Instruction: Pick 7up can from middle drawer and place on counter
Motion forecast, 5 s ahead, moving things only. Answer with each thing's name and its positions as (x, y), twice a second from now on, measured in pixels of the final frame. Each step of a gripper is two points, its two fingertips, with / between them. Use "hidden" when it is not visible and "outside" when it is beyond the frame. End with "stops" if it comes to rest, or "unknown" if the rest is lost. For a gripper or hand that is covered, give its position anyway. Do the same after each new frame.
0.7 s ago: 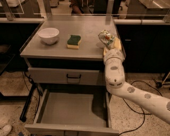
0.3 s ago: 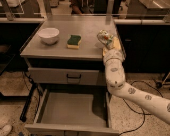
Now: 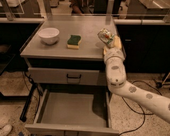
crumpled 7up can: (107, 38) (109, 34) (110, 34) (109, 35) (107, 37) (105, 38) (103, 40) (102, 41) (101, 42) (100, 42) (100, 42)
robot gripper: (115, 37)/(106, 45) (117, 33)/(108, 42) (118, 31)/(110, 41) (117, 31)/(111, 42) (114, 32)/(110, 42) (112, 33)/(108, 44) (110, 35)/(107, 45) (109, 36)/(106, 47) (108, 37)/(105, 48) stops

